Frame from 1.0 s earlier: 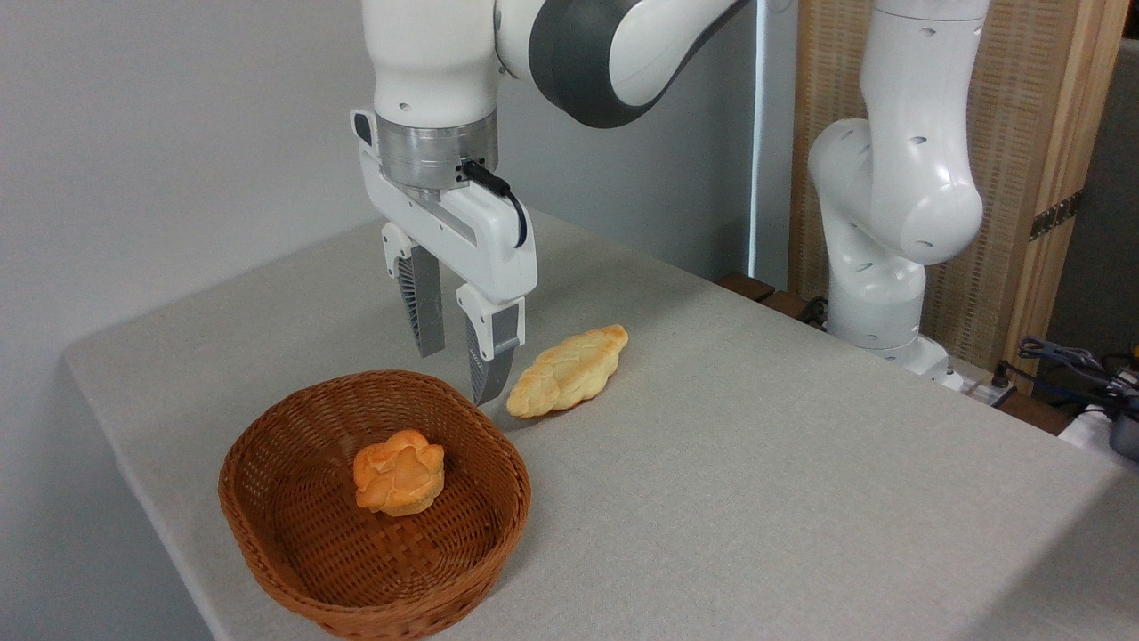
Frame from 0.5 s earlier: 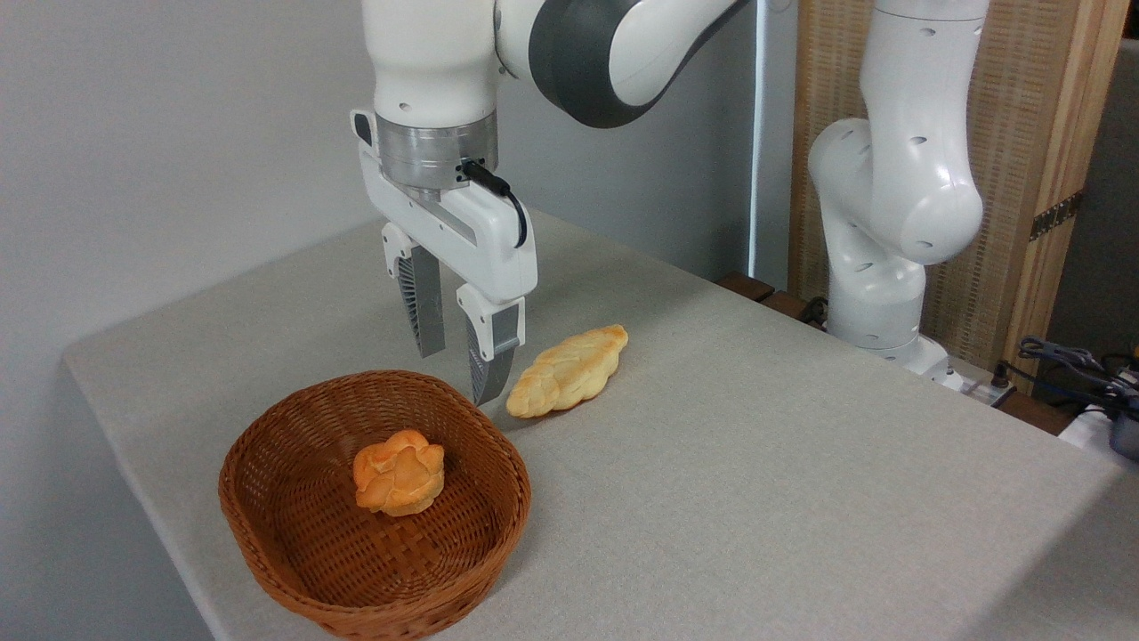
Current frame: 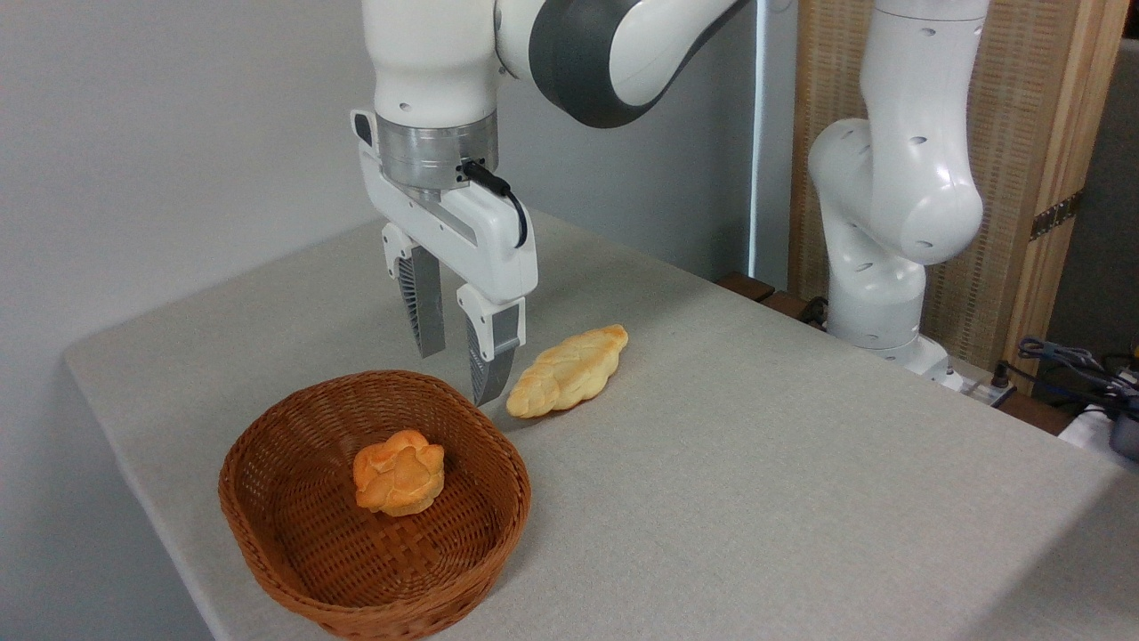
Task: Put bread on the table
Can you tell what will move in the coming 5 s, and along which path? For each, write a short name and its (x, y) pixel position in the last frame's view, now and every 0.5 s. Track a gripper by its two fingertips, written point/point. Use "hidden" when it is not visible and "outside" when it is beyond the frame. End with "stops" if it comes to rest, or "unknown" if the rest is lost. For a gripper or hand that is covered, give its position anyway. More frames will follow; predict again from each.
round orange bread roll: (399, 472) (399, 472) (399, 472) (399, 472) (394, 469) (388, 466) (390, 468) (422, 433) (454, 399) (517, 379) (564, 397)
robot gripper: (431, 353)/(484, 401) (431, 353)/(484, 401) (434, 366)/(486, 414) (409, 408)/(457, 459) (390, 439)/(433, 491) (381, 451)/(417, 497) (386, 456)/(411, 488) (419, 421)/(446, 452) (451, 386)/(481, 415) (513, 365)/(543, 393) (536, 358)/(579, 399)

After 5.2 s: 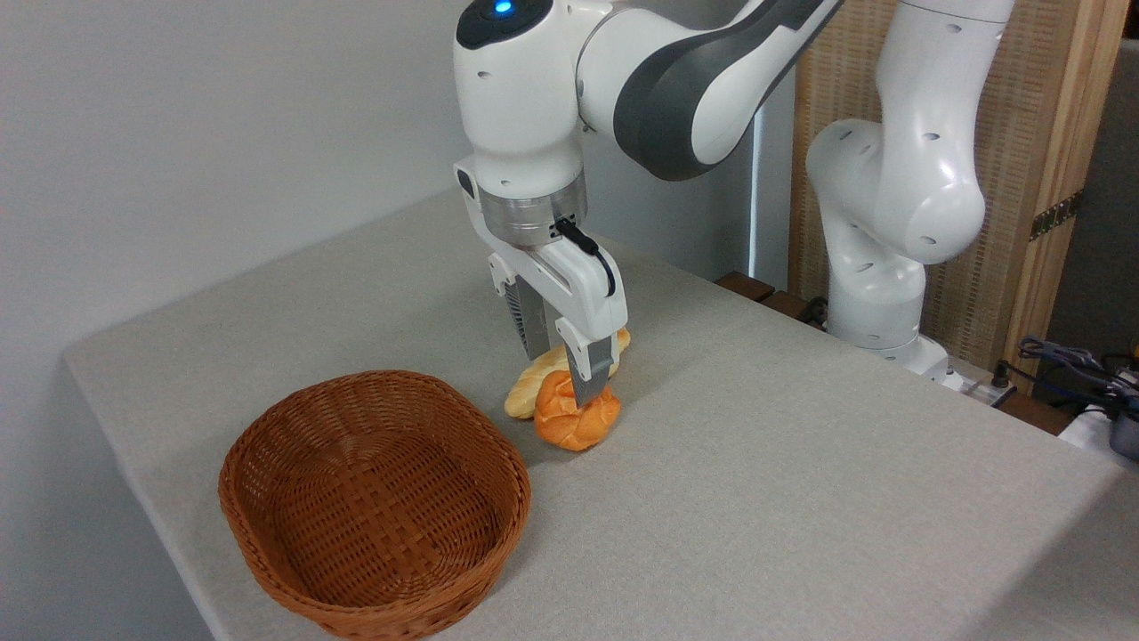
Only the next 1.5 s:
robot gripper: (536, 356)/(586, 404) (498, 360)/(545, 413) (436, 367)/(487, 419) (425, 379)/(482, 431)

